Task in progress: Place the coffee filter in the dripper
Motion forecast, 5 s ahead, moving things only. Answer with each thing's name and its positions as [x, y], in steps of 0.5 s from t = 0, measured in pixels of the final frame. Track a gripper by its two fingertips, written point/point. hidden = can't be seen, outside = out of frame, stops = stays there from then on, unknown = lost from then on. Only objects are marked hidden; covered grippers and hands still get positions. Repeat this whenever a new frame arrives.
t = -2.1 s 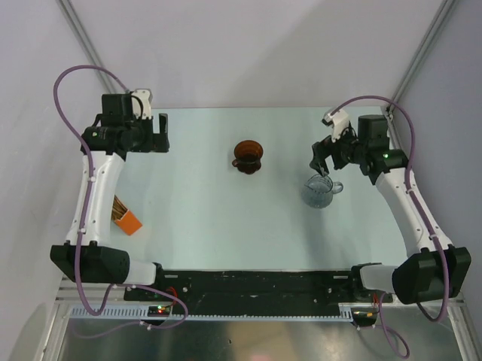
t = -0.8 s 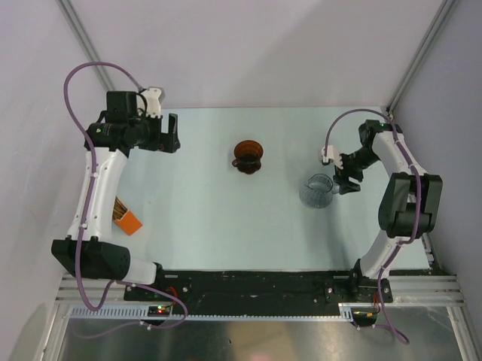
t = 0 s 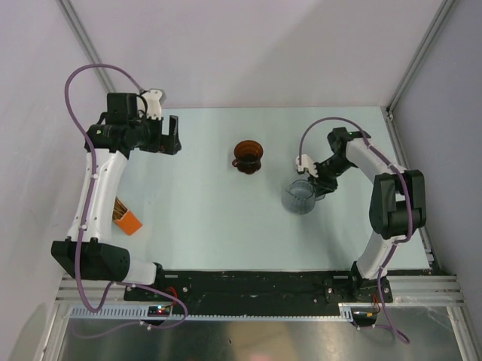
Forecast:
clear glass carafe: [300, 197] [270, 205] [246, 211] stops
amber coffee dripper: [248, 156] [248, 156] [248, 156] [248, 156] [248, 156] [249, 156] [244, 156] [241, 166] [243, 195] stops
robot's left gripper: [154, 142]/[180, 147] [156, 149]/[181, 154] [164, 151]/[188, 156] [204, 156]/[219, 167] [229, 160]/[238, 169] [235, 163]/[238, 166] [229, 166]/[231, 167] [225, 181]/[226, 183] [226, 202]/[226, 204] [224, 203]/[225, 205] [225, 208]/[226, 210]
robot's right gripper: [315, 196]/[314, 192] [277, 205]/[277, 202] [257, 212]/[258, 202] [282, 194]/[289, 174] [310, 190]/[323, 173] [313, 192]/[326, 175] [313, 193]/[326, 175] [308, 195]/[320, 177] [305, 198]/[315, 178] stops

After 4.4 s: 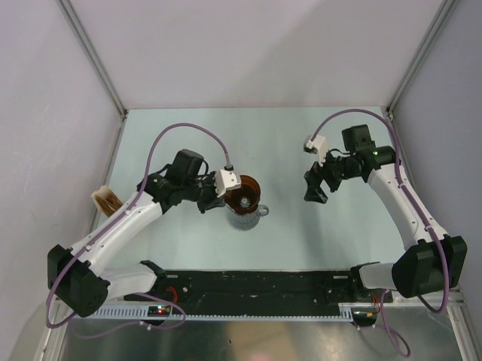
robot's left gripper: [224, 202]/[225, 204] [225, 207]/[226, 209] [225, 207]/[225, 209] [224, 205]/[225, 207] [224, 204]/[225, 207] [216, 188]/[225, 212] [152, 164]/[178, 173] [101, 204]/[115, 193] [101, 217]/[112, 206] [96, 226]/[104, 216] [97, 225]/[102, 217]
robot's right gripper: [305, 198]/[315, 179] [305, 199]/[315, 179] [305, 200]/[315, 180] [304, 201]/[314, 181] [304, 202]/[313, 182] [303, 203]/[312, 183] [301, 201]/[310, 181] [298, 198]/[307, 180] [297, 190]/[309, 174] stops

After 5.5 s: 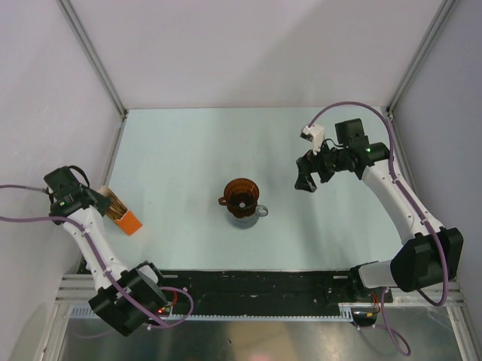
brown paper coffee filter: [111, 202] [111, 202] [111, 202] [111, 202] [111, 202] [111, 202] [111, 200] [109, 197] [107, 192] [132, 165] [196, 151]
robot's left gripper: [103, 212]/[108, 206] [107, 208]/[109, 204] [109, 203]/[109, 203] [108, 208]/[113, 199] [110, 210]/[113, 205] [111, 207]/[111, 207] [103, 200]/[103, 200] [105, 201]/[105, 201] [110, 200]/[110, 200] [122, 157]/[122, 157] [193, 155]/[193, 155]
robot's right gripper: [296, 186]/[310, 171] [295, 185]/[310, 169] [295, 185]/[309, 169] [294, 184]/[308, 169] [293, 184]/[307, 168] [292, 183]/[307, 167] [291, 182]/[305, 166] [289, 181]/[302, 165] [288, 178]/[301, 163] [280, 164]/[291, 148] [271, 164]/[275, 145]

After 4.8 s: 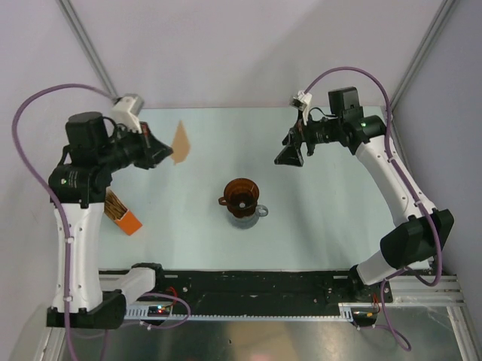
brown paper coffee filter: [180, 144] [228, 165] [243, 180] [244, 147] [240, 122] [238, 127] [245, 146] [247, 157] [251, 160] stops
robot's left gripper: [172, 149]/[172, 149] [216, 169]/[216, 169] [226, 179]/[226, 179] [194, 136]/[213, 162] [207, 124]/[227, 143] [236, 130]/[236, 131] [242, 151]/[242, 151] [247, 161]/[247, 161] stops
robot's right gripper: [275, 161]/[282, 143] [264, 169]/[263, 145] [252, 184]/[247, 170] [250, 139]/[250, 139] [250, 106]/[250, 106] [248, 114]/[248, 114] [261, 146]/[260, 124] [250, 162]/[248, 147] [261, 152]/[261, 130] [249, 154]/[248, 146] [241, 155]/[241, 155]

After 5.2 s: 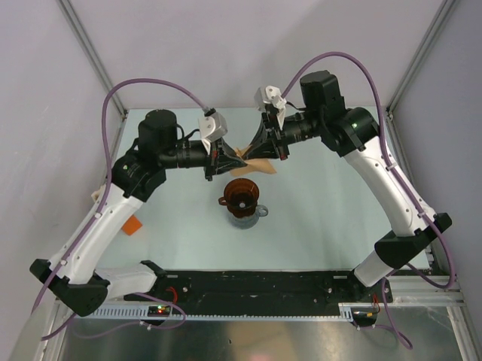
brown paper coffee filter: [252, 162] [258, 161] [259, 168] [259, 171] [259, 172] [259, 173] [256, 172] [253, 169] stops
robot's left gripper: [248, 163]/[248, 163] [236, 153]/[243, 173] [238, 158]/[240, 165] [245, 165]/[245, 167] [245, 163]/[245, 165] [245, 163]/[245, 164] [245, 162]/[245, 165] [245, 161]/[246, 166] [246, 157]/[247, 168] [245, 156]/[246, 169] [245, 160]/[246, 166]
robot's right gripper: [242, 157]/[242, 157] [257, 143]/[257, 143] [254, 162]/[254, 162] [253, 167]/[253, 167] [254, 167]/[254, 167] [253, 168]/[253, 168] [252, 167]/[252, 167] stops

